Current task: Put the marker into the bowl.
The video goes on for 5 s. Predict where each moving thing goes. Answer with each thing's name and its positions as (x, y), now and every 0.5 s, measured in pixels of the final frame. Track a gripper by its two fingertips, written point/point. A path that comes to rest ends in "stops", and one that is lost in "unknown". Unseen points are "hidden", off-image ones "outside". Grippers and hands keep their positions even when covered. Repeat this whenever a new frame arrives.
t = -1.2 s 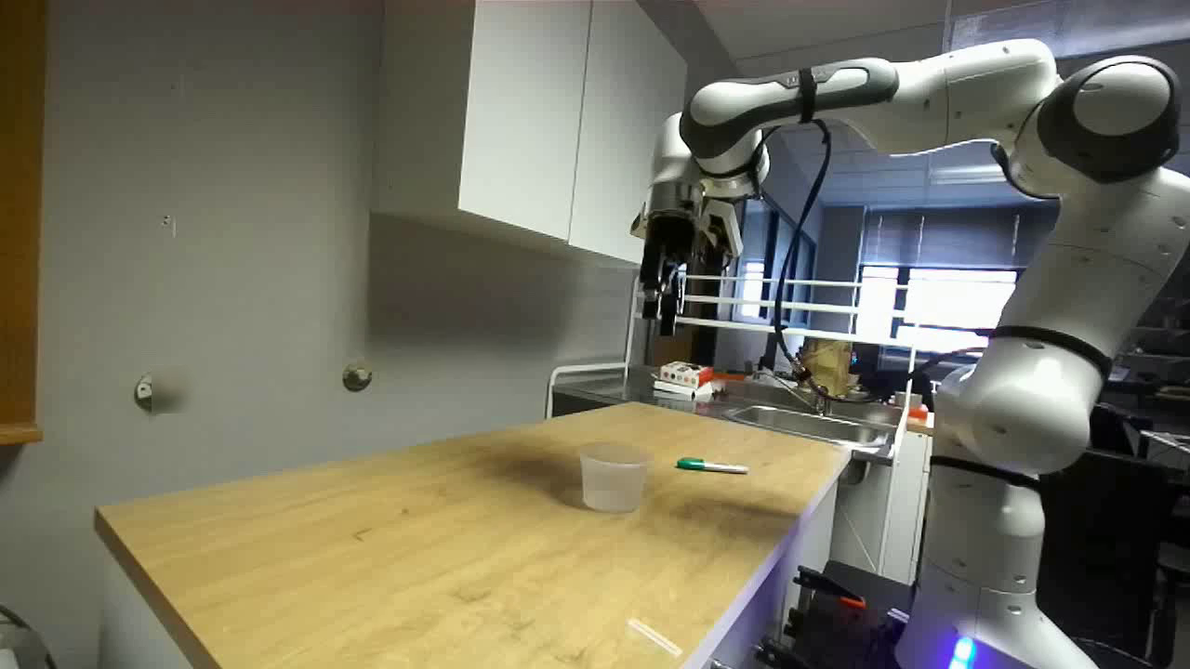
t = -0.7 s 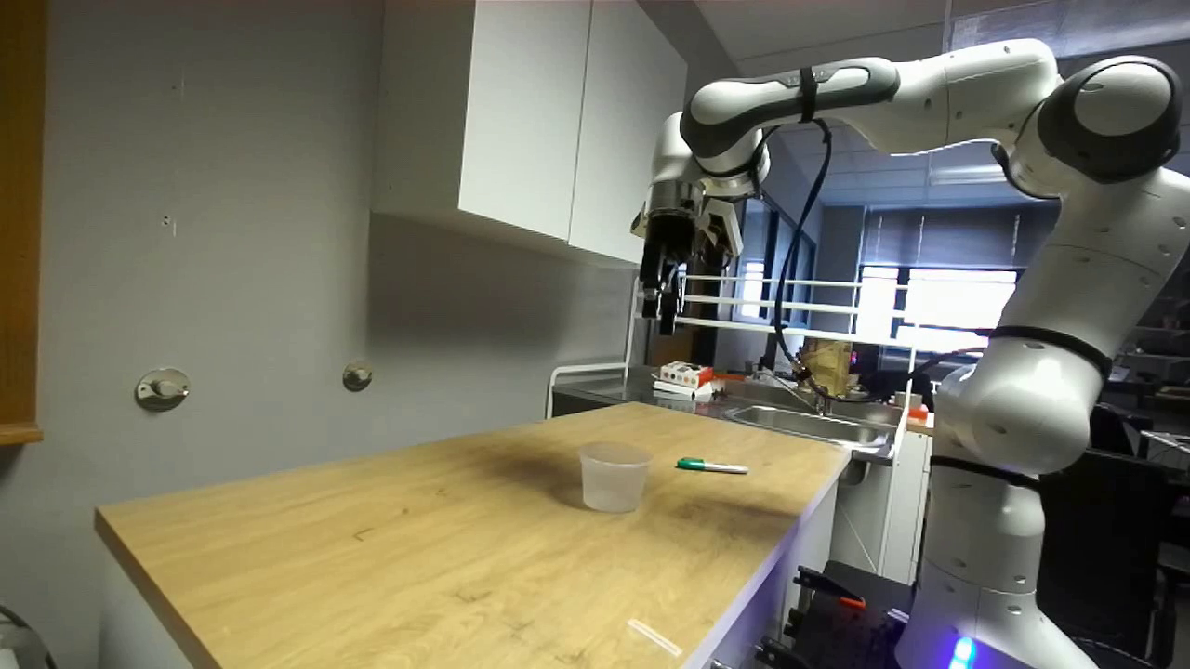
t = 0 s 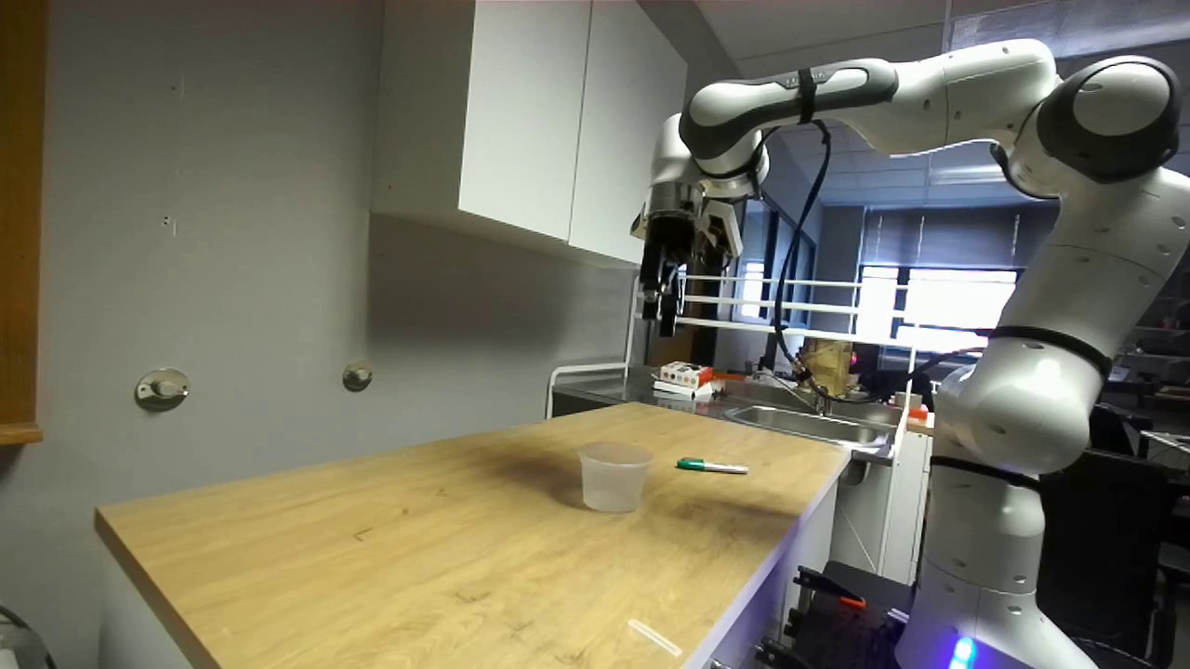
green-capped marker: (712, 466) (712, 466) (712, 466) (712, 466) (712, 466) (712, 466) (712, 466) (713, 467) (706, 461) (677, 433) (647, 405)
gripper: (665, 334)/(650, 317) (663, 345)/(645, 331) (674, 373)/(652, 362) (696, 393)/(672, 387) (719, 410)/(697, 415) (721, 422)/(704, 427) (721, 450)/(708, 454) (718, 468)/(709, 471) (714, 467)/(711, 468) (697, 457)/(692, 458) (653, 406)/(644, 405)

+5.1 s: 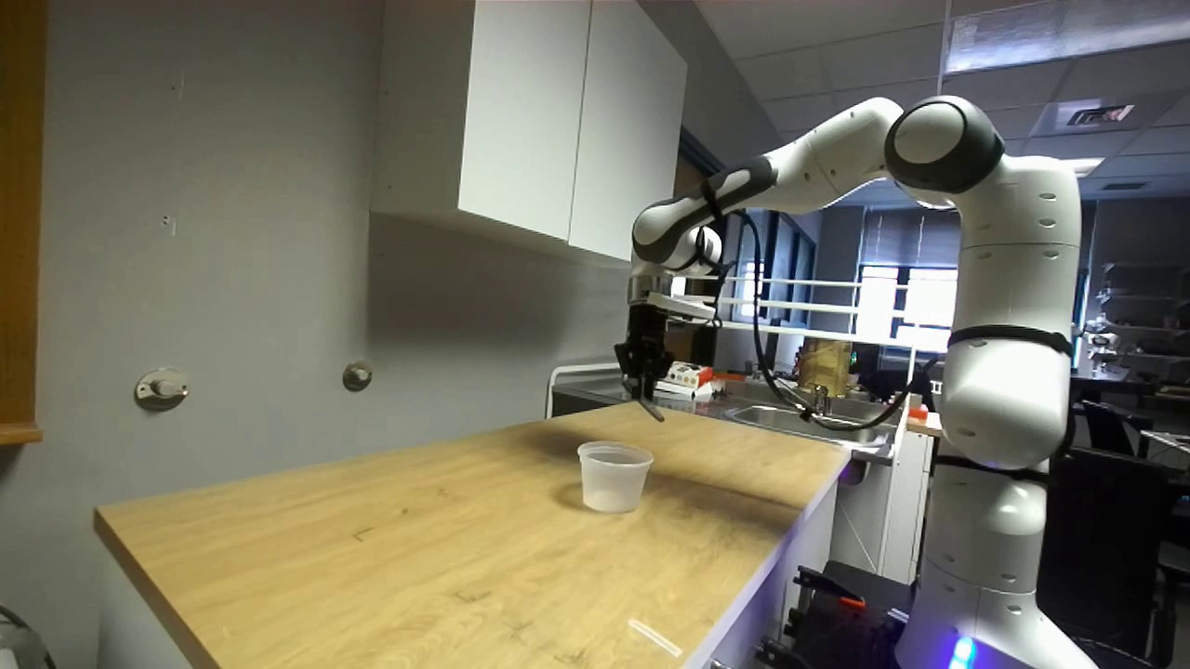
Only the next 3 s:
green-capped marker: (643, 401) (592, 375) (578, 371) (598, 371) (618, 393) (626, 425) (628, 437)
gripper: (648, 399)/(638, 398) (596, 369)/(585, 365) (576, 367)/(565, 363) (606, 360)/(595, 356) (626, 386)/(614, 383) (633, 416)/(619, 415) (642, 432)/(618, 432)

